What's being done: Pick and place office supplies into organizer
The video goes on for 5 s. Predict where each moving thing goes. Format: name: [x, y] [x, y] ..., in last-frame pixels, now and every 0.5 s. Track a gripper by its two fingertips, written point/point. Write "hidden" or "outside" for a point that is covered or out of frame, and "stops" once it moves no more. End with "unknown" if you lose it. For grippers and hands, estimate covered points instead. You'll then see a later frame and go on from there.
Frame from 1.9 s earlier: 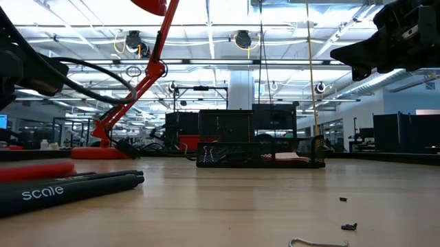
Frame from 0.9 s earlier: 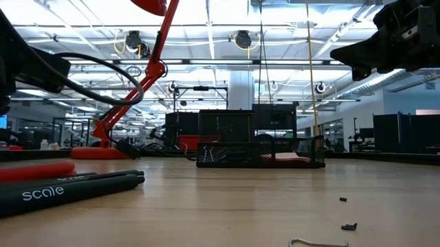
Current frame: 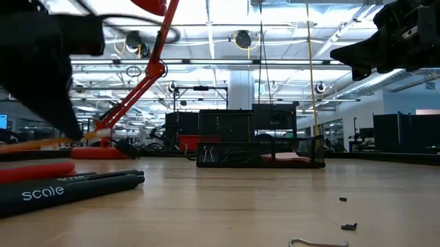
yellow pencil: [47, 142] [109, 117] [170, 92] [232, 67] [235, 91] [237, 115] [235, 118] [234, 120] stops
robot's left gripper: [85, 138]/[85, 138] [177, 42]/[177, 40] [220, 20]/[221, 19] [245, 43]/[245, 42] [258, 82]/[259, 81] [254, 99]/[255, 98] [252, 103]/[253, 103] [249, 109]/[251, 109] [251, 106]/[253, 105] [234, 67]/[237, 63] [107, 65]/[101, 53]

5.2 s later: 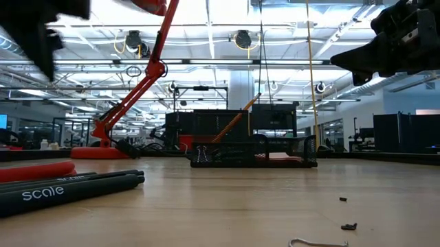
yellow pencil: hidden hidden hidden hidden hidden hidden [29, 110] [89, 89] [170, 51] [211, 56] [234, 92]
robot's left gripper: [50, 84]/[40, 73] outside outside outside outside outside [2, 135]/outside [126, 65]/[124, 63] [194, 40]/[194, 38] [246, 25]/[246, 24] [254, 75]/[255, 75]

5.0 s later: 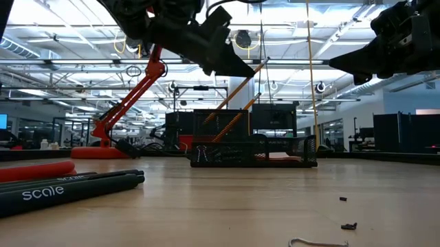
yellow pencil: [234, 92] [231, 100] [231, 108] [237, 119] stops
robot's left gripper: [254, 75]/[255, 75] [250, 82]/[251, 81] [248, 96]/[249, 96] [251, 113]/[252, 112] [251, 114]/[251, 113] [249, 109]/[251, 108] [219, 50]/[219, 47] [110, 60]/[100, 49] [103, 101]/[85, 81] [129, 140]/[119, 128] outside

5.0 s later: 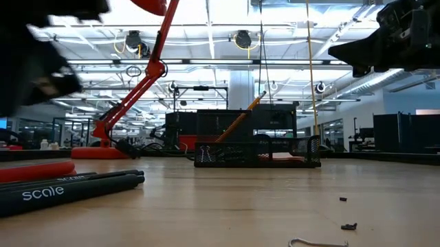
red-handled scissors: [31, 172] [31, 172] [32, 172] [35, 172] [17, 168] stops
black pen: [63, 193] [63, 193] [63, 193] [63, 193] [63, 193] [63, 193] [63, 193] [63, 193] [69, 196] [76, 201] [76, 201]
robot's left gripper: outside outside outside [46, 210]/[27, 218] [48, 180]/[43, 175] [111, 144]/[109, 132] [136, 160]/[135, 155] [61, 147]/[56, 141] [69, 186]/[65, 183] [95, 163]/[94, 157] [74, 203]/[69, 204]
robot's right gripper: [332, 67]/[332, 67] [333, 51]/[333, 51] [333, 51]/[333, 52] [332, 56]/[332, 56] [332, 59]/[332, 59] stops

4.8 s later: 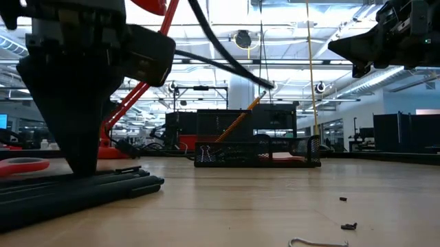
yellow pencil: [236, 121] [236, 121] [236, 121] [236, 121] [236, 121] [236, 121] [236, 121] [236, 121] [237, 121] [240, 119] [245, 118]
yellow pencil: [237, 119] [237, 119] [237, 119] [237, 119] [237, 119] [237, 119] [237, 119] [238, 119] [239, 119] [241, 118] [247, 115]
black pen: [52, 180] [50, 176] [48, 172] [150, 66] [228, 26] [234, 57] [232, 79] [232, 99] [232, 126] [234, 126] [236, 126]
robot's left gripper: [87, 188]/[85, 185] [67, 206]/[53, 210] [87, 174]/[84, 174] [190, 51]/[187, 47] outside [255, 31]/[256, 29] [242, 56]/[242, 55] [256, 84]/[257, 83] [248, 111]/[249, 110] [249, 111]/[251, 110] [251, 92]/[253, 91]

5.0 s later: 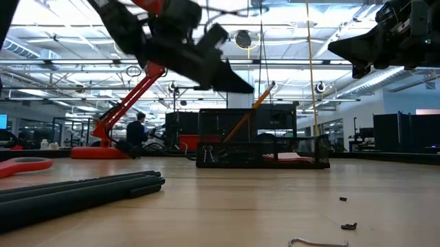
black pen: [74, 189] [74, 189] [74, 189] [74, 189] [74, 189] [74, 189] [74, 189] [72, 188] [68, 176] [67, 173] [60, 174]
black pen: [70, 185] [70, 185] [70, 185] [70, 185] [70, 185] [70, 185] [70, 185] [64, 185] [50, 184] stops
robot's left gripper: [251, 92]/[253, 91] [182, 31]/[181, 24] [113, 95]/[108, 62] [146, 145]/[152, 128] [148, 148]/[157, 144] [135, 162]/[153, 160] [127, 185]/[146, 184] [110, 203]/[121, 207] [111, 198]/[96, 208] [134, 173]/[127, 176] [120, 168]/[120, 168]

